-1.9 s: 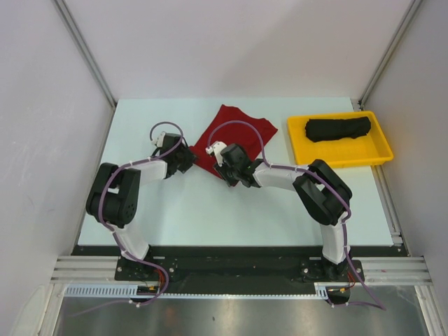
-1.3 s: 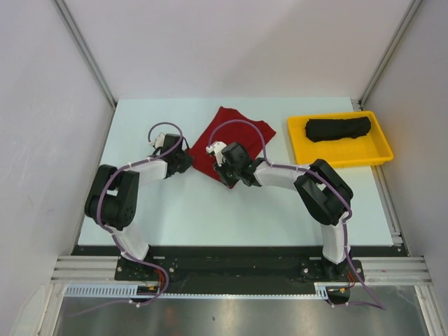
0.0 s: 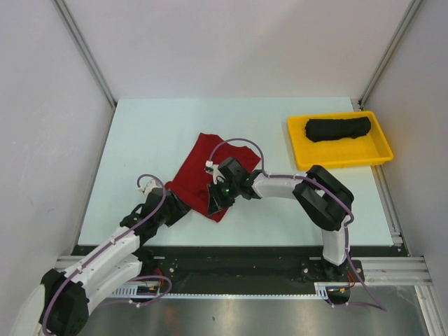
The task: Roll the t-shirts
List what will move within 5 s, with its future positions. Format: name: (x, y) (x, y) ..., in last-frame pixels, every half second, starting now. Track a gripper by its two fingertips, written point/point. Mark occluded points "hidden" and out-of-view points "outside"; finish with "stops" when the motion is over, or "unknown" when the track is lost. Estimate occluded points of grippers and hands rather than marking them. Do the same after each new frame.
red t-shirt: (213, 176) (215, 174) (217, 173) (220, 170) (222, 169) (222, 168) (219, 169) (215, 173) (211, 176) (212, 176) (215, 172)
robot's left gripper: (181, 213)/(189, 207) (186, 208)/(192, 202) (189, 201)/(196, 195) (195, 193)/(202, 188) (199, 189)/(207, 183) (191, 187)/(201, 178) (181, 189)/(192, 178) (175, 184)/(180, 180) (168, 195)/(178, 186) (175, 195)/(186, 186) (178, 191)/(188, 182)
robot's right gripper: (208, 214)/(210, 213) (210, 211)/(212, 210) (211, 208)/(219, 206) (215, 196)/(225, 190) (216, 206)/(225, 195) (219, 206)/(225, 197) (218, 206)/(223, 198) (206, 213)/(209, 209) (206, 210)/(209, 208) (206, 207)/(212, 203) (195, 200)/(207, 188)

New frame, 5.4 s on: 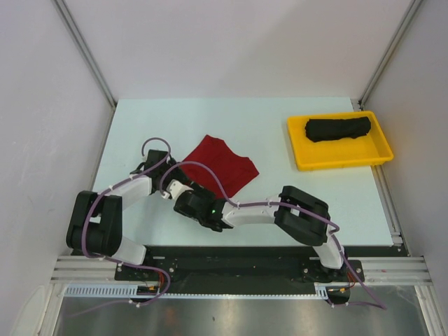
red t-shirt: (216, 170) (217, 170) (217, 171) (218, 170) (220, 168) (222, 167) (224, 165) (225, 164) (225, 162) stops
robot's left gripper: (179, 190)/(190, 180) (178, 189)/(191, 177) (178, 176)/(187, 168) (188, 180)/(195, 174) (191, 177)/(201, 170) (194, 176)/(205, 168) (196, 175)/(208, 165) (193, 171)/(207, 159) (195, 170)/(205, 161) (204, 166)/(211, 159) (210, 160)/(218, 154)
robot's right gripper: (194, 205)/(203, 191) (201, 199)/(206, 193) (207, 193)/(211, 190) (210, 190)/(213, 189) (212, 189)/(221, 187) (208, 186)/(222, 177) (213, 194)/(222, 183) (217, 186)/(223, 180) (220, 177)/(225, 177) (223, 174)/(227, 175) (229, 168)/(240, 168)

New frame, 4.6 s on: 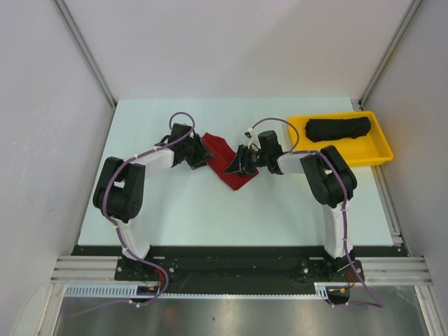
red t-shirt: (227, 162) (228, 160) (228, 159) (228, 158) (228, 157) (228, 158) (224, 168) (228, 176) stops
robot's left gripper: (207, 163)/(215, 157) (211, 160)/(220, 153) (213, 159)/(225, 151) (209, 161)/(223, 150) (209, 159)/(221, 149) (216, 155)/(221, 150) (212, 167)/(215, 165) (213, 177)/(215, 176) stops
robot's right gripper: (225, 173)/(230, 175) (230, 165)/(242, 163) (225, 180)/(237, 172) (231, 178)/(242, 171) (232, 175)/(243, 170) (231, 175)/(242, 170) (224, 184)/(237, 178) (231, 171)/(250, 169) (234, 169)/(251, 171) (228, 166)/(243, 169) (223, 176)/(234, 176)

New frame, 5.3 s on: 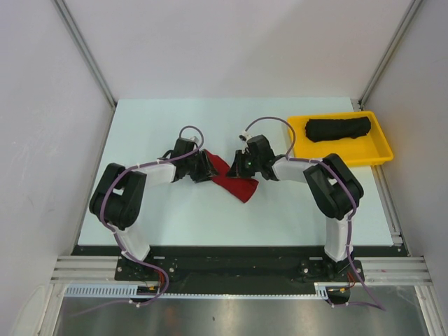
red t-shirt: (229, 177) (230, 178) (235, 174) (246, 163) (299, 136) (337, 143) (343, 143) (341, 142) (340, 140) (340, 142) (339, 144)
robot's left gripper: (212, 178)/(219, 175) (197, 168)/(209, 162) (188, 176)/(200, 169) (189, 177)/(201, 171) (192, 182)/(204, 176) (196, 184)/(207, 178) (200, 181)/(211, 175) (201, 179)/(212, 173) stops
robot's right gripper: (229, 176)/(230, 176) (232, 177)/(233, 177) (237, 173)/(239, 173) (248, 162)/(250, 162) (303, 137)/(305, 139) (339, 145)/(339, 148) (343, 145)/(342, 147) (340, 143)/(339, 145) (343, 131)/(337, 142) (346, 126)/(336, 145) (342, 134)/(334, 154)

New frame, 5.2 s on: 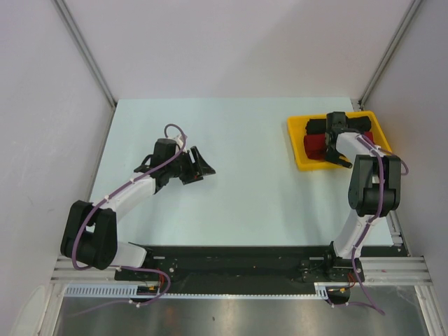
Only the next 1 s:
robot's left gripper: (203, 177)/(214, 171) (201, 176)/(215, 169) (187, 182)/(205, 176)
robot's right gripper: (343, 136)/(335, 156) (340, 133)/(338, 155) (253, 154)/(273, 167)

